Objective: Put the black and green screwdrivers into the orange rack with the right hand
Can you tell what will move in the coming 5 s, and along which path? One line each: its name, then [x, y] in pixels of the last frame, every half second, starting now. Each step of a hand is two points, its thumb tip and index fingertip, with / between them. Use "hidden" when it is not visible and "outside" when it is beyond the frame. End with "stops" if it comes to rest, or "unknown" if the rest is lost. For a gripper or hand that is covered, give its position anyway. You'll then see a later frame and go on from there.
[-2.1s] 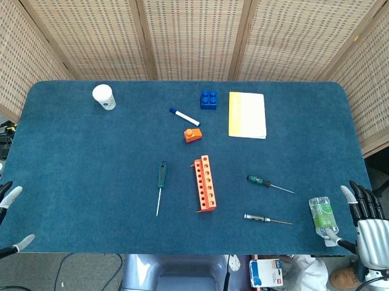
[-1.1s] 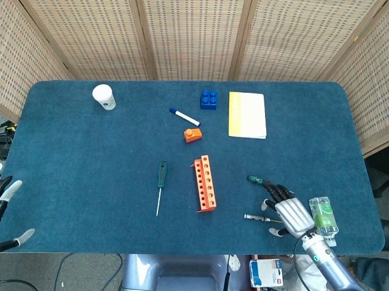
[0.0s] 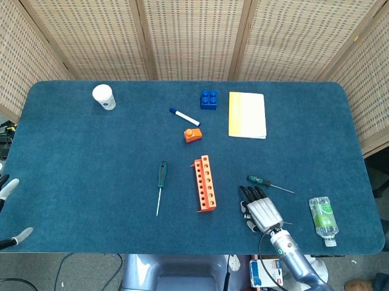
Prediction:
black and silver screwdriver: [266, 219] [266, 219] [260, 213] [244, 200] [223, 181] [221, 193] [227, 193] [224, 196] [223, 198] [220, 200] [216, 201]
right robot hand: [247, 222]/[244, 212] [251, 221]/[249, 212] [248, 220]/[246, 213] [236, 201]/[236, 193] [222, 184]/[224, 176] [220, 193]/[222, 186] [226, 193]/[228, 187] [224, 196]/[226, 189] [222, 198]/[224, 191] [218, 201]/[220, 195] [214, 202]/[215, 196]

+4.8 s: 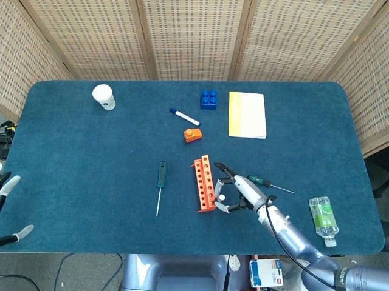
left robot hand: [33, 226]/[19, 176] [33, 226]/[21, 176] [34, 226]/[22, 176] [35, 226]/[22, 176] [35, 226]/[22, 176] [34, 225]/[21, 176] [35, 225]/[24, 176] [38, 223]/[27, 174] [39, 221]/[29, 173] stops
right robot hand: [215, 202]/[216, 196] [213, 202]/[214, 195] [212, 203]/[213, 197] [211, 204]/[212, 198] [210, 208]/[207, 186] [222, 196]/[218, 159] [246, 187]/[244, 157] [255, 186]/[253, 167] [255, 186]/[254, 171] [258, 186]/[258, 174] [261, 185]/[262, 176]

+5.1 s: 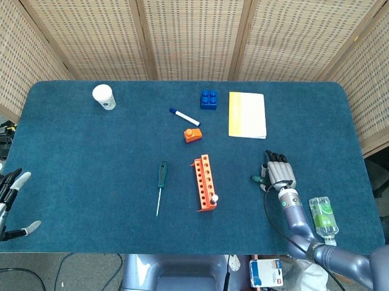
green and black screwdriver: [270, 182] [264, 176] [251, 166] [221, 159] [206, 160] [206, 164] [208, 165] [209, 166] [213, 169] [214, 176] [212, 177]
left robot hand: [41, 222]/[30, 173] [40, 223]/[31, 174] [39, 224]/[29, 174] [39, 223]/[29, 173] [40, 221]/[30, 172] [42, 221]/[33, 173] [43, 221]/[35, 172] [44, 221]/[36, 172] stops
right robot hand: [261, 185]/[263, 176] [256, 178]/[258, 170] [242, 168]/[245, 158] [215, 162]/[218, 151] [201, 163]/[204, 151] [201, 167]/[203, 155] [203, 168]/[206, 156] [205, 170]/[208, 156] [210, 173]/[212, 162] [210, 178]/[213, 169] [210, 179]/[211, 170]

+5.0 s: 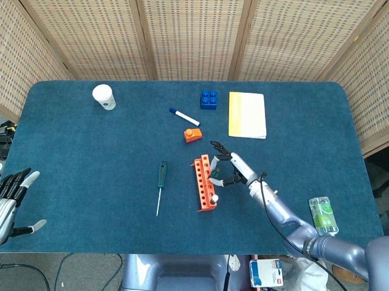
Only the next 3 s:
left robot hand: [46, 221]/[39, 172] [47, 221]/[40, 173] [47, 221]/[41, 173] [47, 221]/[41, 173] [47, 221]/[41, 173] [46, 223]/[40, 175] [35, 223]/[24, 176]
right robot hand: [210, 179]/[211, 170] [209, 181]/[211, 172] [209, 180]/[209, 172] [208, 182]/[206, 172] [208, 183]/[202, 164] [225, 189]/[219, 144] [295, 192]/[293, 148]

